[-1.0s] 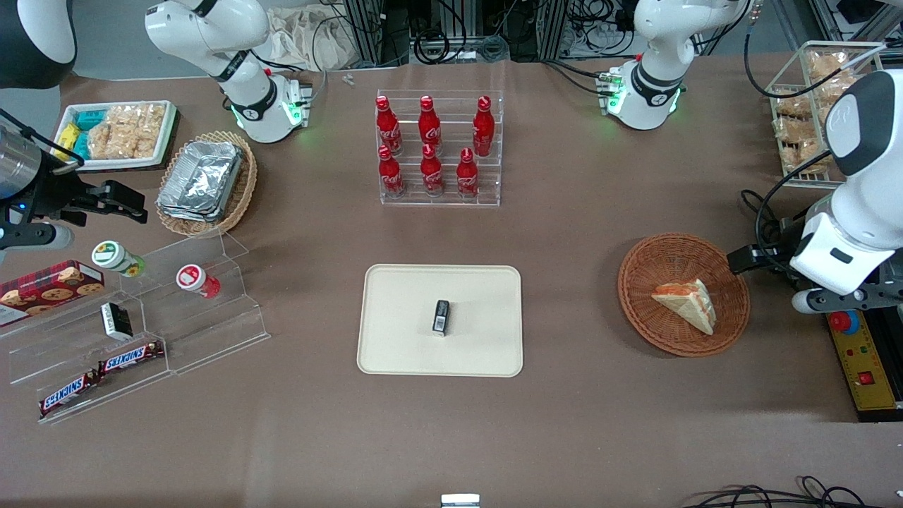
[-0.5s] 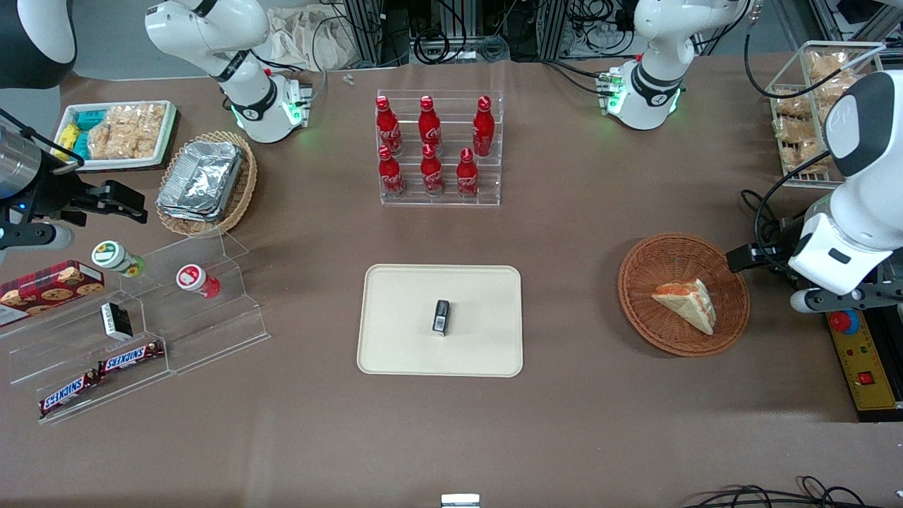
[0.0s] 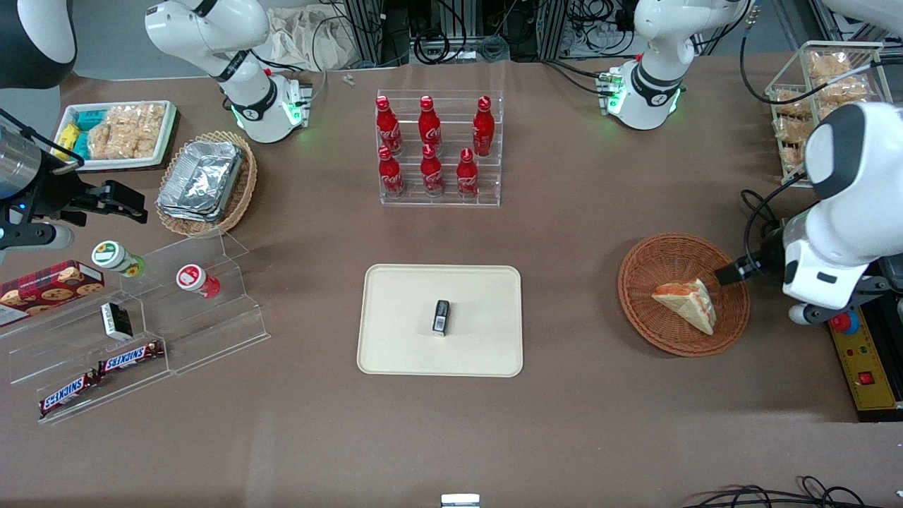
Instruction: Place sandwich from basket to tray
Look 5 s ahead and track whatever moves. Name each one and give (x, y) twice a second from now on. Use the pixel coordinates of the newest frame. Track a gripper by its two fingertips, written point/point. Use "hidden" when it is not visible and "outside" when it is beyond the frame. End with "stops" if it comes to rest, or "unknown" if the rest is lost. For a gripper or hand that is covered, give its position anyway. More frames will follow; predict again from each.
wrapped triangular sandwich: (689, 303) (689, 303) (689, 303) (689, 303) (693, 304) (700, 304) (707, 305) (697, 305) (638, 304) (556, 312) (517, 322)
gripper: (725, 283)/(769, 264) (696, 305)/(723, 275) (694, 311)/(716, 279) (695, 310)/(716, 279) (685, 310)/(702, 280) (694, 308)/(701, 296) (708, 303)/(714, 297) (705, 299)/(713, 294) (638, 295)/(647, 291) (553, 304)/(562, 303) (503, 313)/(511, 313)

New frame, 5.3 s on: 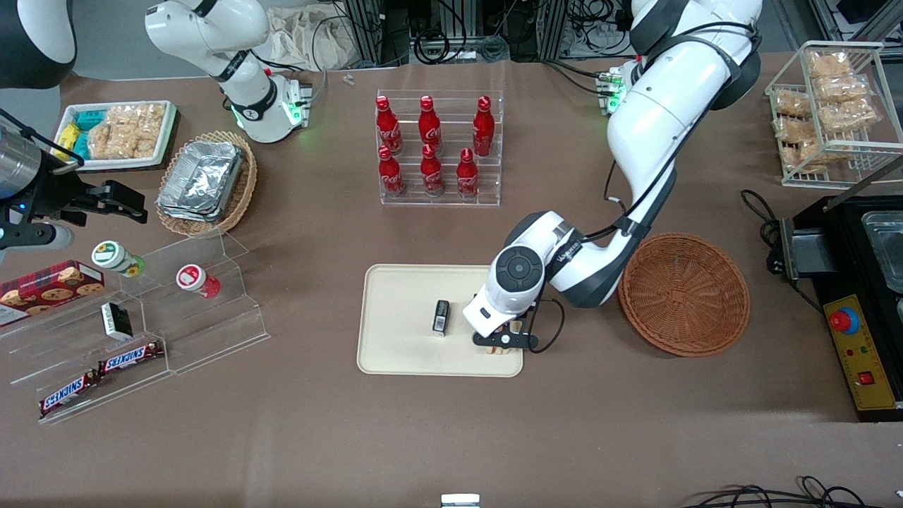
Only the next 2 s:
gripper: (499, 315)/(506, 316) (494, 327)/(523, 328) (562, 338)/(608, 332) (639, 293)/(689, 284) (719, 249)/(774, 245)

